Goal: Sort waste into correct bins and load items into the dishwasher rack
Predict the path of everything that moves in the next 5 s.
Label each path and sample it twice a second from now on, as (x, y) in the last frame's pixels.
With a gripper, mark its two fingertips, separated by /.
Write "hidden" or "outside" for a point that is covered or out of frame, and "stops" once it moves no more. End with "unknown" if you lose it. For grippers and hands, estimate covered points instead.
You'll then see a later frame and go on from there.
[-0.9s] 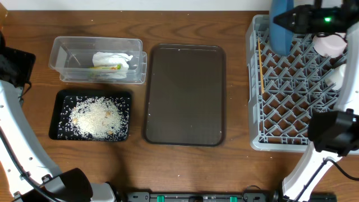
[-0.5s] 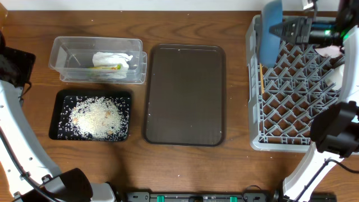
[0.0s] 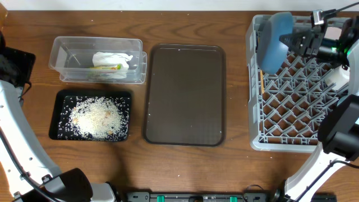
dark blue bowl: (275, 43) (281, 49) (283, 52) (284, 55) stops
robot's right gripper: (280, 38)/(280, 39) (288, 43)/(298, 50) (317, 34)/(343, 46) (286, 27)/(311, 36) (267, 56)/(291, 62) (234, 97)/(268, 93) (230, 109)/(263, 104) (241, 88)/(273, 84) (252, 112)/(282, 104) (261, 116)/(292, 112) (262, 115)/(294, 112)

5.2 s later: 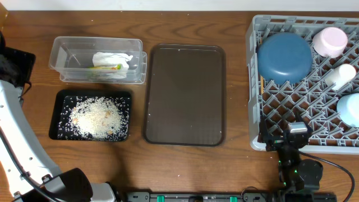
robot's left gripper: (15, 93)/(25, 64) (14, 94)/(25, 65) (30, 117)/(52, 94) (72, 134)/(97, 120) (83, 130)/(106, 119) (89, 117)/(114, 111) (95, 117)/(120, 112) stops

